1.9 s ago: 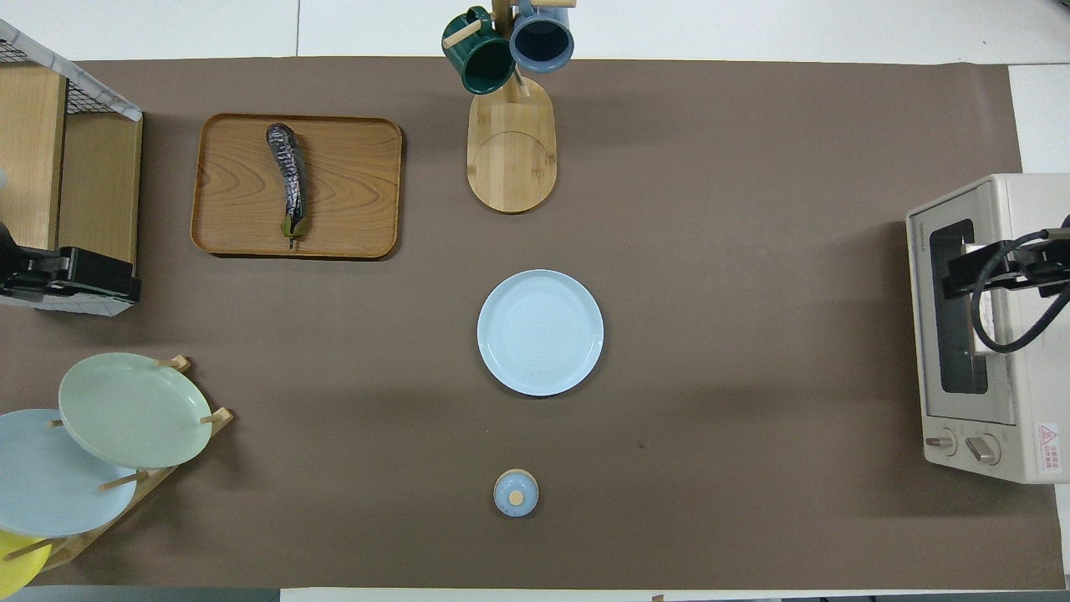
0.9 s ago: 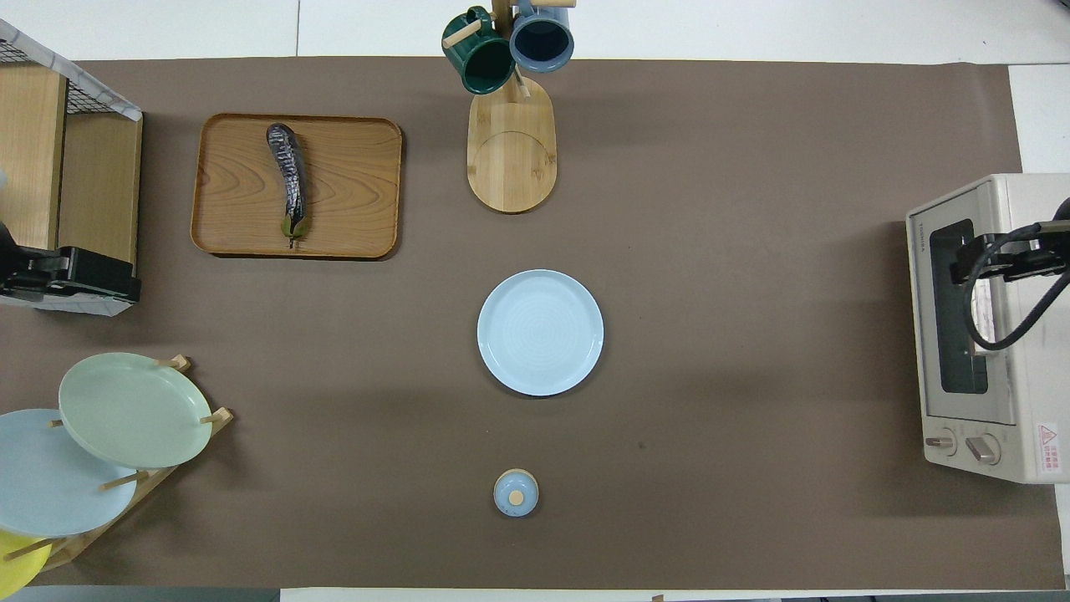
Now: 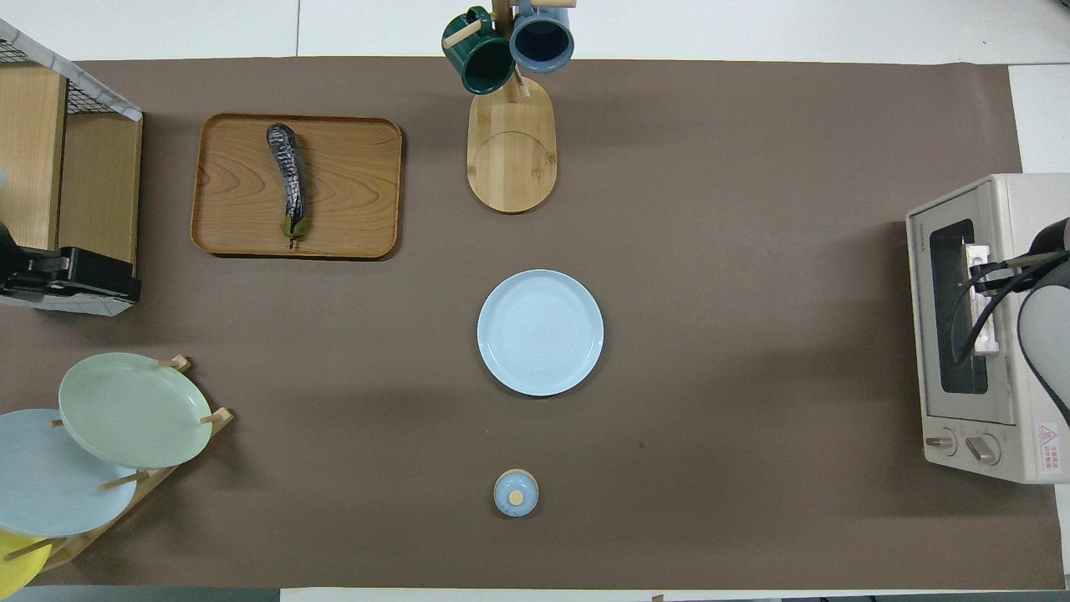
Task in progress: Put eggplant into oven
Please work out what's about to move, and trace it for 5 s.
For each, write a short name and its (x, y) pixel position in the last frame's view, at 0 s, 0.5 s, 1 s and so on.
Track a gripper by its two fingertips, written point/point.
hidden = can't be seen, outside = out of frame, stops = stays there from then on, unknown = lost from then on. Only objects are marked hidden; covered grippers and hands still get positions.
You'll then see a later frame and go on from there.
oven door with glass window: (960, 306) (959, 306) (951, 306) (916, 307) (885, 309) (868, 312) stops
robot's left gripper: (128, 287)/(36, 289) (128, 287)/(36, 289) (128, 287)/(36, 289) (128, 287)/(36, 289) (128, 287)/(36, 289) (128, 287)/(36, 289) (128, 287)/(36, 289) (128, 288)/(36, 289) (127, 287)/(35, 289) (152, 255)/(66, 257) (256, 215)/(191, 215)
robot's right gripper: (990, 286)/(990, 287) (988, 293)/(987, 293) (970, 295)/(969, 295) (890, 295)/(890, 295) (825, 293)/(824, 293) (800, 296)/(800, 296) (768, 293)/(767, 293) (762, 277)/(757, 278) (764, 278)/(742, 282) (774, 288)/(753, 293) (791, 285)/(765, 290)

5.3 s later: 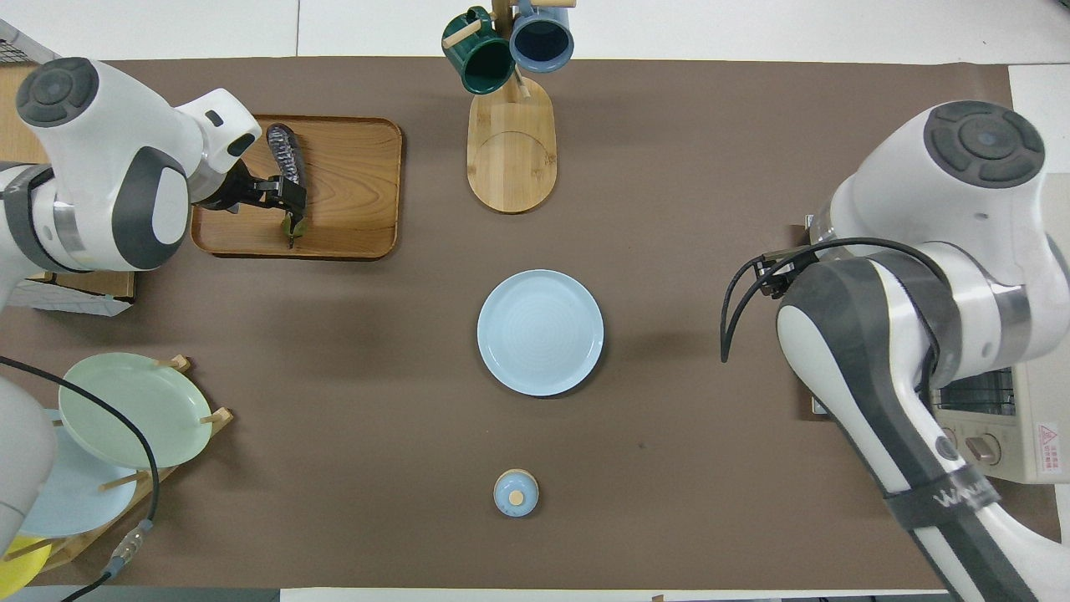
dark purple eggplant: (289, 182) (289, 182) (291, 182) (291, 185) (367, 228) (502, 299) (540, 325) (549, 329) stops
robot's left gripper: (294, 204)/(234, 203) (316, 185)/(259, 184) (323, 200)/(277, 196) (299, 194)/(284, 193) (371, 246)/(354, 247) (515, 310)/(498, 311) (551, 336)/(535, 337) (540, 314)/(482, 318) (313, 244)/(244, 246) (207, 271)/(125, 269) (181, 294)/(92, 291)
robot's right gripper: (807, 286)/(775, 291) (891, 304)/(855, 306) (914, 305)/(872, 306) (933, 303)/(862, 304) (936, 302)/(863, 303) (936, 302)/(863, 303) (936, 302)/(863, 303) (935, 302)/(863, 303) (795, 293)/(736, 304) (510, 317)/(470, 327) (486, 321)/(456, 330)

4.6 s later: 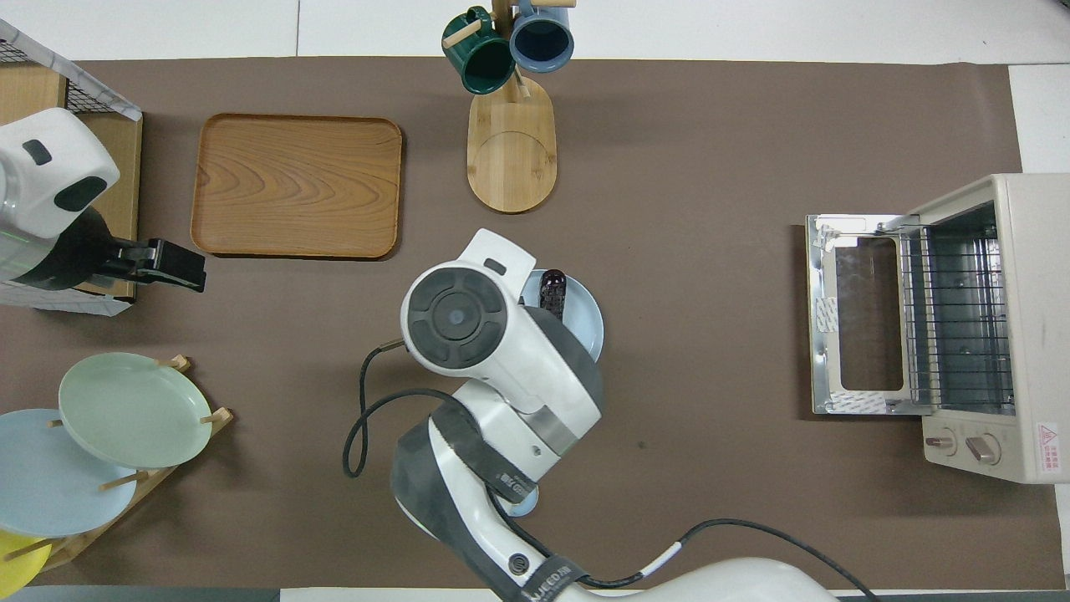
dark purple eggplant: (553, 329) (553, 329) (554, 329) (571, 317) (694, 281) hidden hidden (938, 291) (957, 300) (963, 303) hidden
light blue plate: (540, 333) (540, 333) (540, 333) (556, 321) (679, 289) hidden hidden (925, 298) (942, 305) (947, 308) hidden
robot's left gripper: (193, 279)/(107, 276) (183, 294)/(95, 291) (187, 292)/(99, 290) (178, 289)/(89, 287) stops
robot's right gripper: (487, 321)/(449, 332) (486, 325)/(459, 334) (499, 342)/(477, 350) (497, 347)/(495, 348) (607, 295)/(605, 296) (768, 301)/(766, 301) (853, 322)/(851, 322) (873, 326)/(872, 327) (893, 335)/(891, 336) (900, 340)/(895, 343) (872, 327)/(849, 339)

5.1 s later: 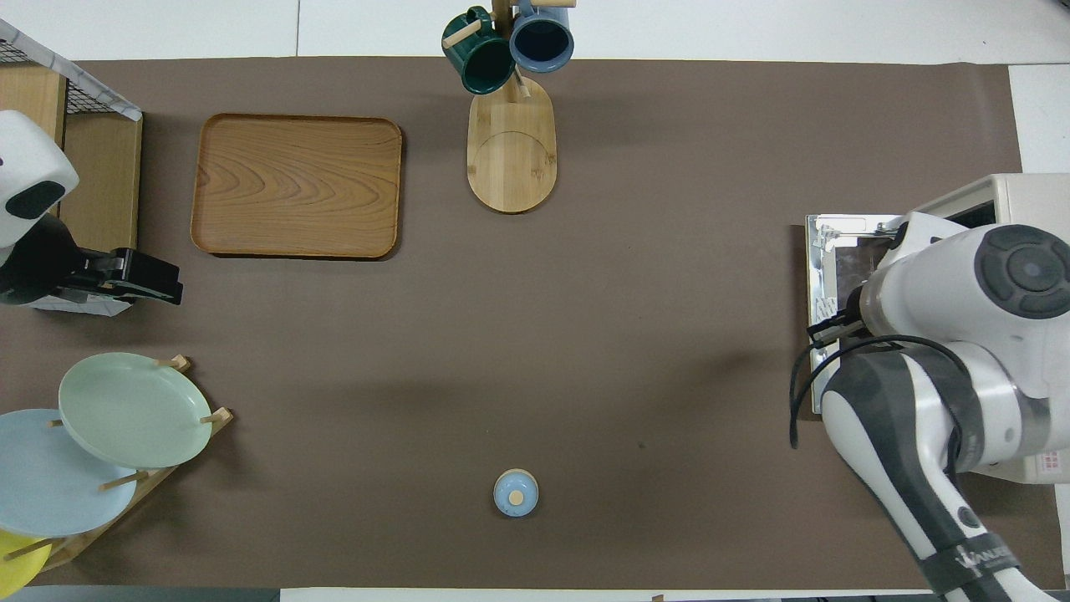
light blue plate: hidden (966, 314) (966, 314) (966, 314) (966, 314) (966, 314) hidden (993, 314) (993, 314) hidden hidden
oven door with glass window: (866, 314) (866, 314) (866, 314) (866, 314) (867, 313) (891, 309) (917, 306) (931, 306) stops
robot's right gripper: (842, 322)/(830, 327) (786, 318)/(785, 318) (787, 321)/(786, 321) (798, 319)/(798, 319) (801, 313)/(801, 313) (846, 279)/(846, 280) (893, 273)/(892, 274) (942, 296)/(936, 299) (970, 306)/(953, 313) (866, 306)/(866, 306) (905, 314)/(904, 314)

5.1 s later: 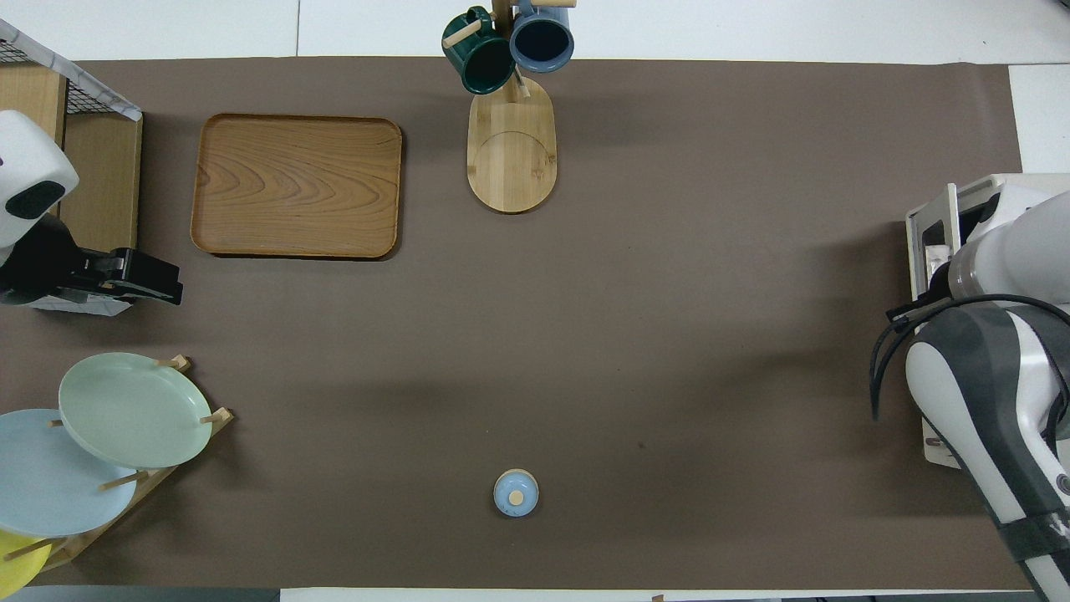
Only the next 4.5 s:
oven door with glass window: (938, 306) (946, 306) (960, 306) stops
robot's right gripper: (912, 314)/(912, 314) (927, 322)/(926, 322) (969, 317)/(960, 321) (966, 298)/(915, 317) (978, 271)/(897, 292) (973, 271)/(889, 288) (979, 271)/(895, 287) (997, 265)/(908, 280) (1002, 265)/(912, 280) (1012, 266)/(922, 279)

